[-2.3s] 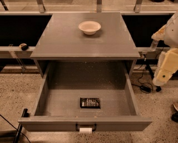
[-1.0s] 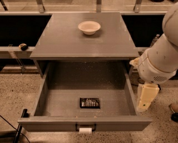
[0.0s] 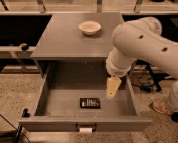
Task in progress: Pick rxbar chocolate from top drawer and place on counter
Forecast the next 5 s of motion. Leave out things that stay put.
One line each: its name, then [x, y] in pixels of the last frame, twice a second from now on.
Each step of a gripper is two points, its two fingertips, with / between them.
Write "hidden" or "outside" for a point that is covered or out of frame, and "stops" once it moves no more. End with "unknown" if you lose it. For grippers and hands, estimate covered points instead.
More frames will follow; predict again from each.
black rxbar chocolate bar: [90, 103] [90, 103] [90, 103] [90, 103] [90, 103] [90, 103] [90, 103] [91, 104] [92, 105] [93, 103] [98, 97]
robot gripper with yellow fingers: [110, 97]/[107, 62] [107, 100]/[104, 65] [103, 103]/[101, 69] [96, 109]/[94, 79] [90, 112]/[87, 89] [88, 114]/[86, 92] [87, 115]/[85, 94] [86, 112]/[85, 97] [86, 109]/[85, 99] [87, 108]/[86, 97] [92, 102]/[90, 91]

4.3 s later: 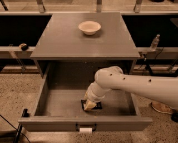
black rxbar chocolate bar: [92, 105] [96, 99] [104, 88] [112, 73] [118, 60] [125, 46] [124, 39] [121, 37] [122, 37] [121, 40] [119, 46]
robot gripper with yellow fingers: [86, 109]/[85, 98] [90, 104]/[89, 93] [97, 92]/[96, 81] [105, 77]/[104, 67] [111, 61]/[111, 53] [117, 45]/[118, 40] [117, 38]/[118, 33] [115, 35]/[117, 31] [115, 35]/[117, 31] [115, 34]/[121, 25] [116, 37]/[127, 20]

